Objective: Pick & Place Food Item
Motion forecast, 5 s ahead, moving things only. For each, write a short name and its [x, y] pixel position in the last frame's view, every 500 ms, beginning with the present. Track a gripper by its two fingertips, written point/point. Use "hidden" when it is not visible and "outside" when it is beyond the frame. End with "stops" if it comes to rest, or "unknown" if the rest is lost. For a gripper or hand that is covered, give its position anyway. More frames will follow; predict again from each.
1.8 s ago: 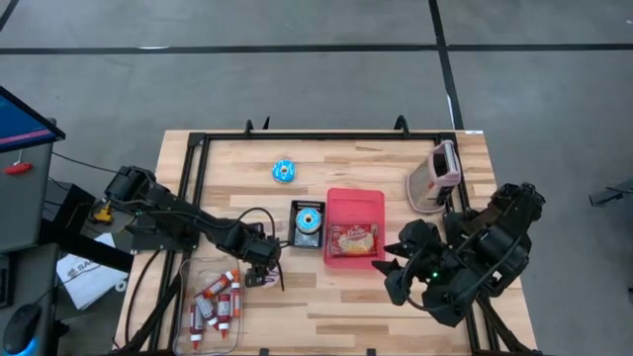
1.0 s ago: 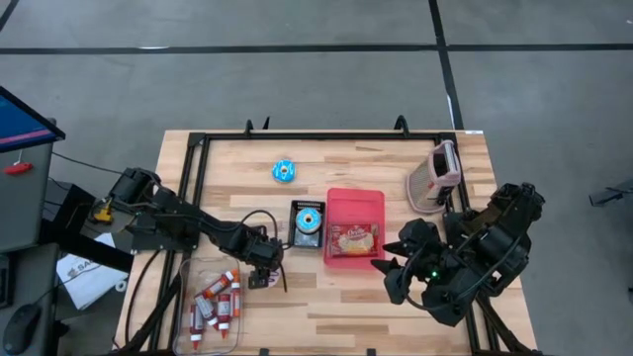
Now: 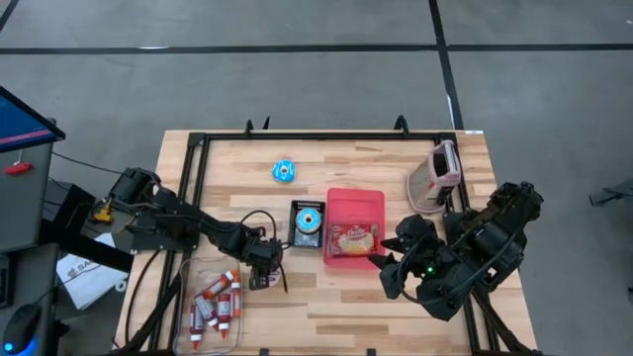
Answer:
lavender striped donut: [270, 276] [272, 275] [274, 275] [274, 275] [274, 275] [275, 276] [283, 280] [292, 256] [301, 233] [306, 231] [307, 232]
robot's left gripper: [267, 259]/[268, 270] [274, 257]/[275, 268] [273, 258]/[274, 271] [271, 258]/[271, 269] [270, 259]/[271, 268] [273, 262]/[274, 268] [281, 266]/[282, 272] [292, 238]/[294, 244] [297, 215]/[299, 220] [303, 219]/[305, 225] [302, 218]/[303, 224]

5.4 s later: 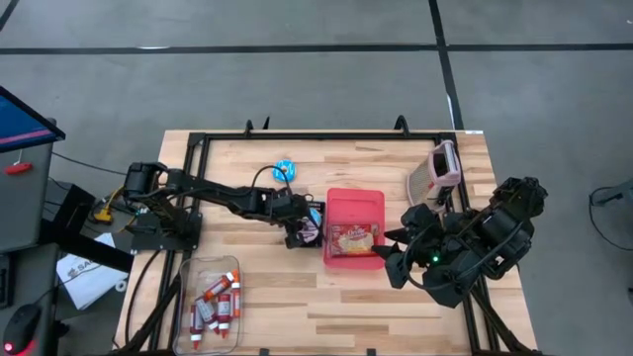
robot's left gripper: [303, 218]/[304, 224] [305, 221]/[306, 228] [305, 221]/[307, 231] [303, 226]/[305, 234] [302, 225]/[304, 234] [302, 224]/[304, 230] [302, 229]/[304, 234] [300, 230]/[304, 238] [300, 220]/[303, 230] [289, 172]/[298, 182] [282, 166]/[290, 178]
robot's right gripper: [372, 246]/[383, 234] [372, 246]/[383, 234] [372, 247]/[383, 235] [372, 247]/[383, 235] [372, 247]/[383, 235] [373, 249]/[384, 236] [374, 251]/[385, 238] [375, 254]/[386, 241] [376, 253]/[386, 241] [374, 248]/[385, 235] [377, 234]/[388, 223]

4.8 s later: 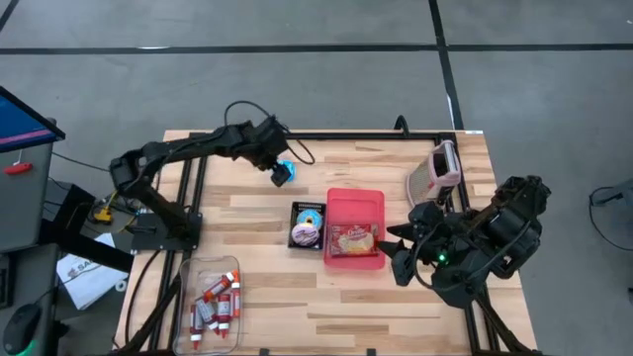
blue striped donut: [284, 171] [284, 171] [284, 171] [284, 171] [284, 171] [284, 171] [284, 171] [284, 172] [284, 171] [288, 173] [303, 189]
robot's left gripper: [277, 166]/[287, 176] [282, 165]/[290, 179] [280, 169]/[289, 181] [283, 168]/[293, 180] [284, 171]/[294, 182] [284, 173]/[293, 184] [287, 172]/[296, 183] [285, 174]/[294, 186] [287, 176]/[292, 182] [288, 174]/[292, 180] [307, 197]/[310, 204]
robot's right gripper: [375, 241]/[386, 229] [377, 234]/[388, 223] [377, 233]/[388, 222] [377, 233]/[388, 223] [377, 234]/[388, 224] [377, 234]/[388, 223] [377, 233]/[388, 223] [377, 233]/[388, 224] [376, 231]/[388, 222] stops

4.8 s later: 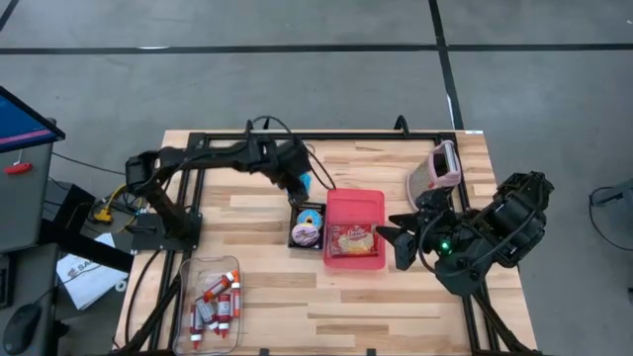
lavender striped donut: [306, 234] [306, 234] [306, 234] [306, 234] [305, 234] [301, 240] [298, 247] [296, 251] [296, 249] [298, 239] [298, 240]
blue striped donut: [299, 182] [310, 200] [311, 209] [312, 211] [312, 212] [308, 221] [304, 228] [302, 232] [303, 229] [307, 216] [307, 224]
blue sprinkled donut: [310, 222] [310, 222] hidden hidden hidden hidden hidden [299, 238] [299, 238] hidden hidden
small black basket: [307, 225] [307, 225] [307, 225] [307, 225] [307, 225] [303, 233] [300, 239] [298, 243] [298, 241] [299, 232] [300, 230]
robot's left gripper: [301, 186]/[304, 193] [309, 204]/[313, 211] [311, 215]/[315, 222] [312, 216]/[315, 223] [312, 212]/[316, 219] [309, 221]/[313, 229] [307, 227]/[310, 234] [304, 230]/[309, 240] [305, 229]/[310, 240] [309, 214]/[316, 225] [307, 226]/[313, 237]
robot's right gripper: [376, 227]/[388, 218] [376, 232]/[387, 223] [379, 239]/[390, 228] [382, 242]/[392, 231] [382, 242]/[392, 231] [385, 247]/[395, 236] [386, 248]/[395, 237] [388, 252]/[397, 240] [389, 253]/[398, 241] [390, 255]/[398, 243] [392, 257]/[400, 245]

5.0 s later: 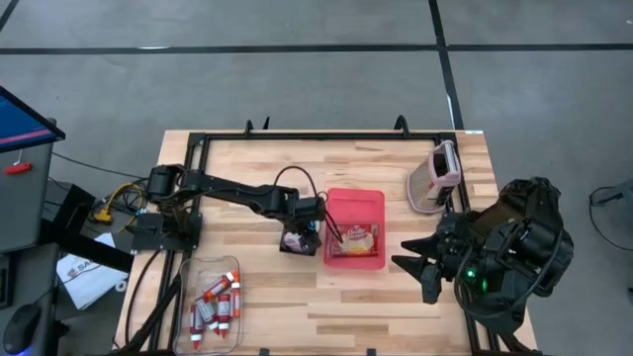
robot's left gripper: [307, 226]/[313, 237] [301, 218]/[308, 229] [293, 209]/[300, 222] [271, 202]/[280, 213] [271, 212]/[280, 221] [279, 213]/[288, 221] [281, 219]/[289, 227] [276, 221]/[284, 230] [277, 224]/[286, 233] [281, 220]/[289, 228] [274, 215]/[281, 225]

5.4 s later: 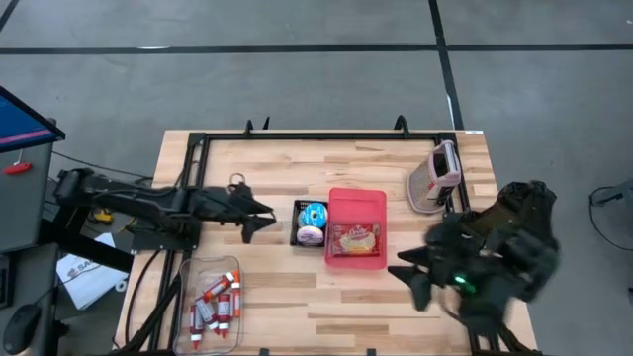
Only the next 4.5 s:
lavender striped donut: [310, 235] [310, 235] [310, 235] [310, 235] [303, 236] [297, 237] stops
robot's left gripper: [274, 210]/[278, 221] [272, 202]/[272, 215] [271, 198]/[270, 211] [271, 198]/[270, 210] [271, 201]/[270, 213] [253, 198]/[253, 212] [252, 208]/[251, 221] stops
robot's right gripper: [386, 266]/[395, 254] [412, 255]/[422, 250] [406, 236]/[410, 235] [388, 219]/[388, 219] [378, 222]/[378, 222] [393, 222]/[395, 221] [389, 232]/[391, 232] [382, 243]/[383, 243] [379, 244]/[380, 244] [370, 243]/[371, 242]

